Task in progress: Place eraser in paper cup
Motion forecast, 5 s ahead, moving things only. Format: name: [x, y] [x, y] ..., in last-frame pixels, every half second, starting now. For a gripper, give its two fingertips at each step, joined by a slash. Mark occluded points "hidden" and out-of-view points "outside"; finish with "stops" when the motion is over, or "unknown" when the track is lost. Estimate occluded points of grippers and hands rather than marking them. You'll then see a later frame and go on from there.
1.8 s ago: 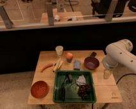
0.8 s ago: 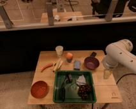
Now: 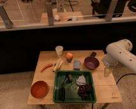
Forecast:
robot's right gripper: [106, 76]/[101, 62] [104, 67]/[97, 55] [104, 63]/[93, 54] [104, 62]/[93, 54] [104, 60]/[92, 52] [102, 60]/[91, 52] [100, 60]/[90, 54] [101, 61]/[90, 55] [102, 63]/[92, 57] [102, 64]/[92, 57] [100, 64]/[92, 58]

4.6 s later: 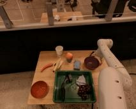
robot's right gripper: [102, 64]/[92, 57] [99, 63]/[93, 59] [96, 61]/[95, 60] stops

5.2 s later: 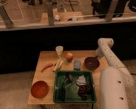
robot's right gripper: [97, 61]/[96, 60] [97, 61]/[96, 60] [98, 62]/[95, 59] [101, 63]/[92, 57] [102, 64]/[92, 57] [102, 64]/[92, 57] [102, 61]/[92, 54] [101, 61]/[91, 54] [100, 61]/[90, 55] [99, 62]/[89, 56] [99, 63]/[89, 56]

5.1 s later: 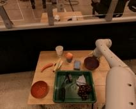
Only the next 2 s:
purple saucepan: [92, 62] [91, 62] [88, 63] [88, 63] [87, 63]
robot's right gripper: [99, 63]/[89, 56] [97, 63]/[90, 58] [94, 61]/[92, 60] [93, 60]/[93, 59] [90, 58]/[89, 58]

